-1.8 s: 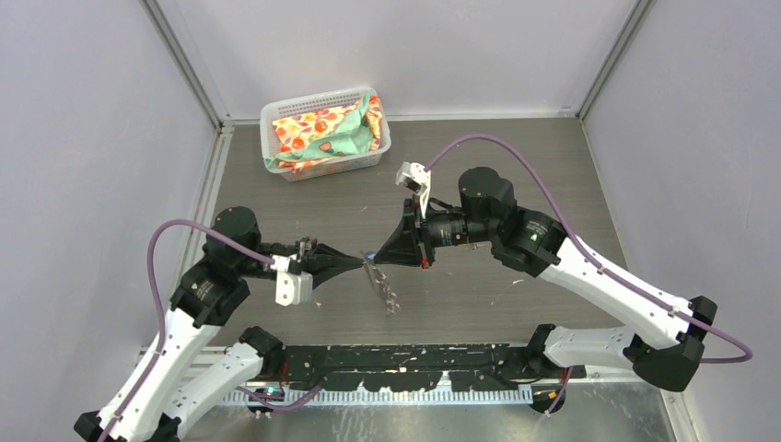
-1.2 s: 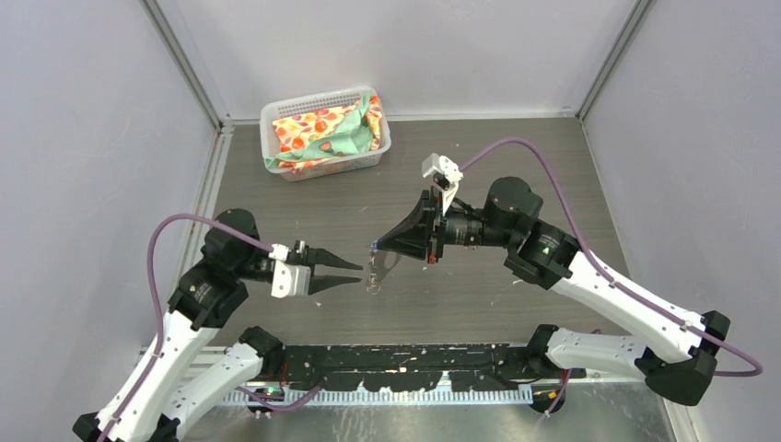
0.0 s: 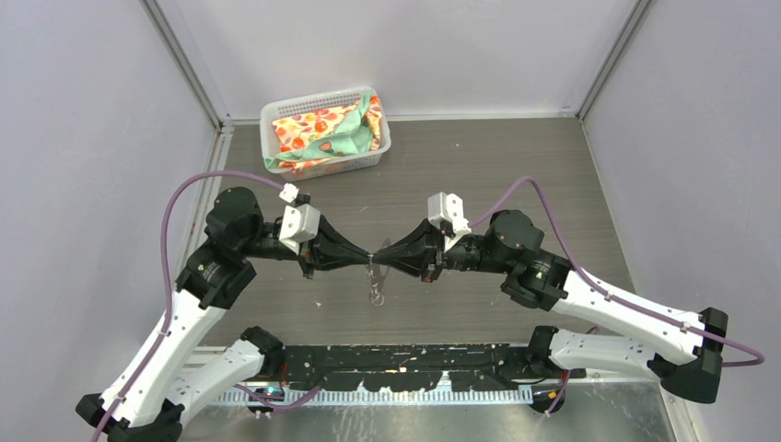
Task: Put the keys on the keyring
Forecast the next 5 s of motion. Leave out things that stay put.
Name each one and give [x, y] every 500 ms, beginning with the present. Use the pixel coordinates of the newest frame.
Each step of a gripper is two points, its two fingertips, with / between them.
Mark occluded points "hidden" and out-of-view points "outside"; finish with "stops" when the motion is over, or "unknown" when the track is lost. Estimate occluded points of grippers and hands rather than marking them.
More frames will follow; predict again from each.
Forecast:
metal keyring plate with rings: [379, 270] [379, 280] [383, 280] [387, 280] [383, 277] [383, 271] [385, 261] [382, 250] [380, 239] [377, 242] [380, 254]
key with blue tag: [371, 256] [369, 260] [370, 261] [372, 262] [372, 263] [376, 256] [379, 248] [377, 238] [375, 229] [372, 229] [372, 235]
robot's left gripper: [370, 258]/[370, 258] [369, 260]/[369, 261] [372, 255]/[372, 256] [374, 254]/[374, 255] [375, 252]/[375, 253] [372, 248]/[370, 262] [364, 235]/[365, 250] [366, 240]/[366, 250] [362, 245]/[362, 248] [363, 231]/[364, 246] [370, 234]/[371, 246]
robot's right gripper: [373, 255]/[373, 255] [381, 250]/[387, 224] [381, 261]/[385, 244] [380, 257]/[382, 247] [376, 254]/[377, 253] [384, 249]/[384, 249] [378, 246]/[378, 246] [368, 239]/[368, 239] [377, 226]/[377, 226] [375, 227]/[375, 227] [373, 233]/[373, 233]

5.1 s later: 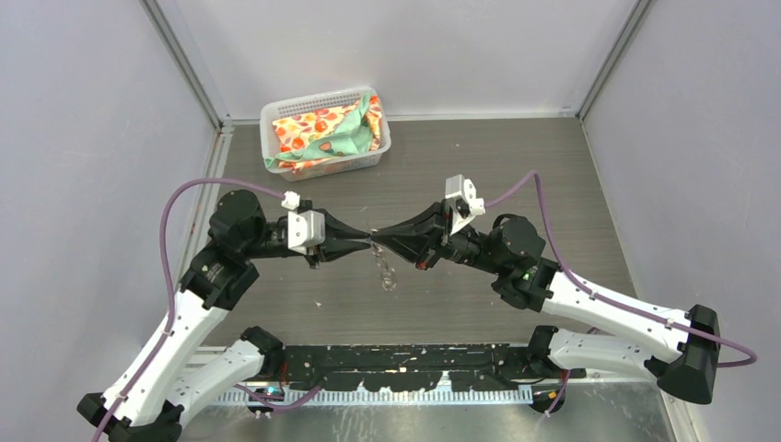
metal keyring plate with rings: [382, 259] [378, 262] [379, 263] [378, 257] [374, 244] stops
key with blue tag: [372, 237] [373, 242] [373, 242] [374, 229] [374, 214] [374, 208] [374, 207] [373, 208] stops
robot's left gripper: [370, 237]/[371, 243] [366, 243]/[366, 244] [365, 243]/[365, 244] [368, 229]/[368, 230] [366, 210]/[367, 211] [369, 208]/[369, 209] [367, 207]/[367, 208] [367, 207]/[367, 208] [367, 210]/[368, 211] stops
robot's right gripper: [372, 233]/[372, 233] [377, 239]/[377, 239] [379, 244]/[379, 244] [375, 245]/[385, 222] [376, 245]/[401, 214] [361, 238]/[394, 212] [384, 240]/[404, 214] [396, 245]/[413, 219] [393, 239]/[402, 211] [378, 231]/[372, 211] [389, 233]/[381, 219]

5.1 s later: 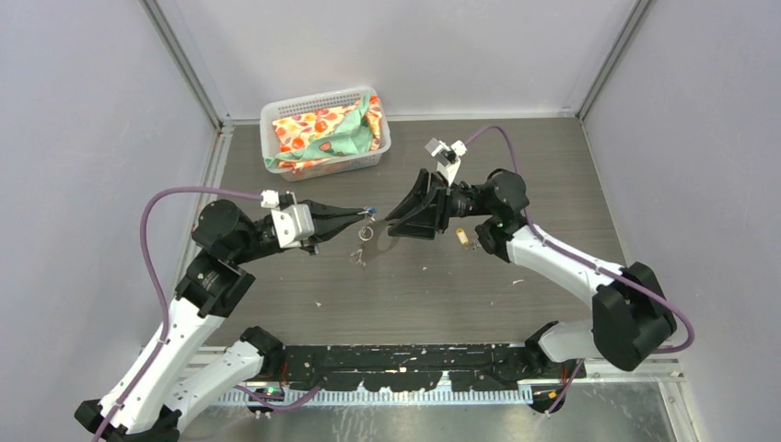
metal keyring plate with rings: [378, 239] [385, 239] [394, 215] [386, 203] [384, 206] [382, 217] [381, 235] [387, 263] [383, 283] [390, 287] [393, 286]
key with blue tag: [370, 212] [363, 209] [401, 196] hidden hidden hidden hidden [386, 294] [389, 316] [393, 312] [396, 317]
robot's left gripper: [364, 212]/[364, 213] [355, 195]/[364, 219] [346, 212]/[357, 262] [367, 236]/[366, 259] [369, 226]/[370, 232] [369, 230]/[369, 231] [361, 246]/[361, 248] [371, 264]/[371, 266] [370, 281]/[369, 283] [369, 274]/[366, 288] [357, 252]/[357, 279]
robot's right gripper: [388, 230]/[384, 221] [392, 219]/[392, 219] [406, 194]/[406, 194] [399, 187]/[399, 187] [397, 190]/[397, 190] [398, 192]/[404, 196] [413, 200]/[441, 186] [394, 280]/[399, 237] [379, 277]/[383, 241] [376, 271]/[376, 271] [385, 274]/[385, 274]

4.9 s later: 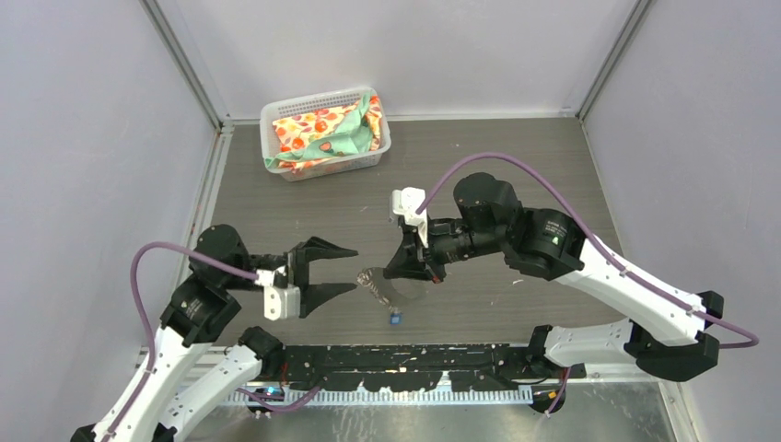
metal keyring plate with rings: [393, 287] [392, 278] [389, 250] [387, 249] [388, 249] [387, 250] [386, 253] [386, 257] [389, 258] [389, 253] [386, 251]
key with blue tag: [395, 317] [398, 311] [384, 274] [384, 276] [393, 285] [390, 282] [390, 286] [387, 287] [390, 284] stops
robot's left gripper: [359, 254]/[358, 283] [357, 251]/[357, 276] [361, 220]/[367, 243] [362, 214]/[367, 226] [361, 224]/[363, 229] [361, 224]/[362, 226] [358, 235]/[359, 236] [362, 247]/[362, 247] [355, 225]/[363, 247] [360, 227]/[366, 243] [362, 218]/[368, 233]
robot's right gripper: [385, 272]/[385, 272] [384, 265]/[384, 265] [381, 230]/[381, 230] [379, 230]/[379, 230] [380, 232]/[380, 232] [380, 233]/[380, 233] [380, 234]/[380, 234] [380, 247]/[380, 247] [387, 242]/[387, 242] [383, 234]/[383, 234] [379, 233]/[379, 233]

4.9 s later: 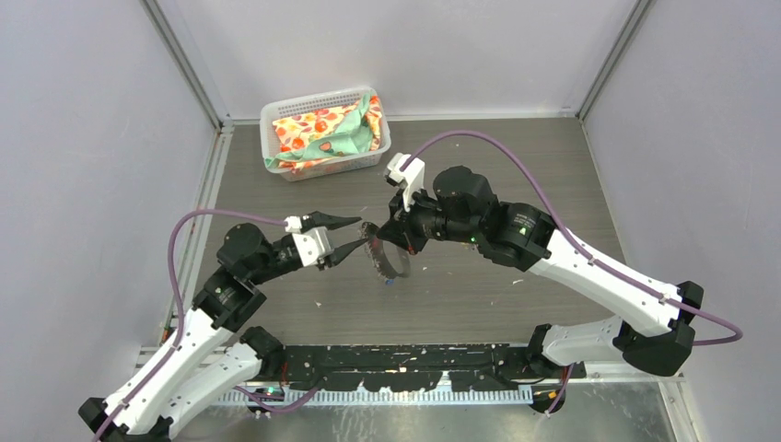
metal keyring plate with rings: [386, 252] [386, 250] [387, 252] [387, 253] [388, 255] [389, 255] [374, 268] [375, 277] [369, 270] [374, 254] [370, 253]
key with blue tag: [389, 281] [386, 277] [386, 280] [386, 288] [386, 295] [386, 295] [357, 292] [369, 299] [365, 289] [388, 269] [379, 263]
robot's left gripper: [362, 219]/[369, 236] [359, 219]/[363, 227] [360, 222]/[363, 228] [361, 225]/[363, 229] [362, 225]/[364, 231] [364, 230]/[364, 231] [363, 241]/[363, 241] [363, 254]/[363, 255] [367, 246]/[367, 247] [363, 235]/[363, 235] [363, 235]/[363, 235]
robot's right gripper: [379, 233]/[379, 233] [379, 232]/[379, 232] [379, 233]/[379, 233] [380, 234]/[380, 234] [380, 236]/[380, 236] [380, 238]/[380, 238] [377, 248]/[383, 237] [377, 254]/[381, 242] [379, 249]/[384, 234] [371, 248]/[377, 237] [365, 247]/[370, 238]

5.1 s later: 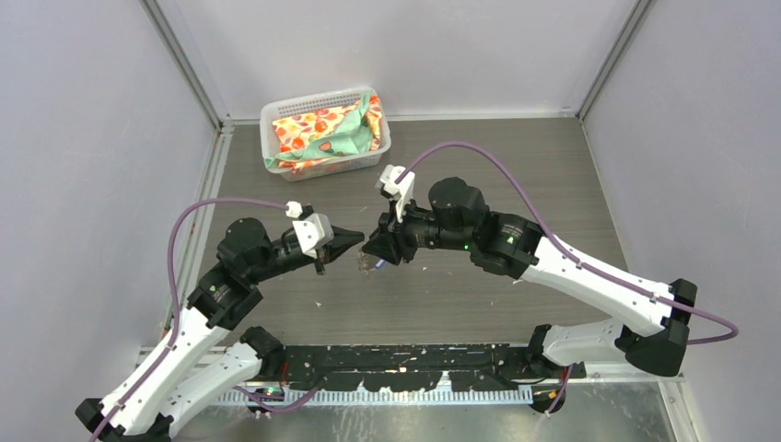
metal keyring plate with rings: [370, 253] [377, 252] [377, 259] [382, 268] [380, 264] [371, 266] [371, 271] [369, 279] [376, 284] stops
key with blue tag: [378, 263] [384, 266] [387, 295] [371, 306] [377, 302] [375, 308] [377, 306] [370, 307] [377, 314] [375, 320] [364, 324]
robot's left gripper: [363, 235]/[363, 235] [363, 236]/[364, 236] [363, 234]/[369, 256] [375, 248]/[376, 258] [375, 258]/[375, 264] [373, 264]/[372, 273] [368, 249]/[368, 267] [372, 261]/[371, 275] [372, 268]/[371, 272] [374, 270]/[374, 270] [365, 275]/[365, 275]
robot's right gripper: [364, 248]/[369, 239] [367, 241]/[367, 241] [384, 251]/[384, 251] [382, 260]/[382, 260] [376, 260]/[376, 260] [374, 263]/[374, 263] [377, 269]/[377, 269] [374, 272]/[374, 272] [371, 274]/[371, 274] [375, 281]/[374, 271] [404, 264]/[408, 239]

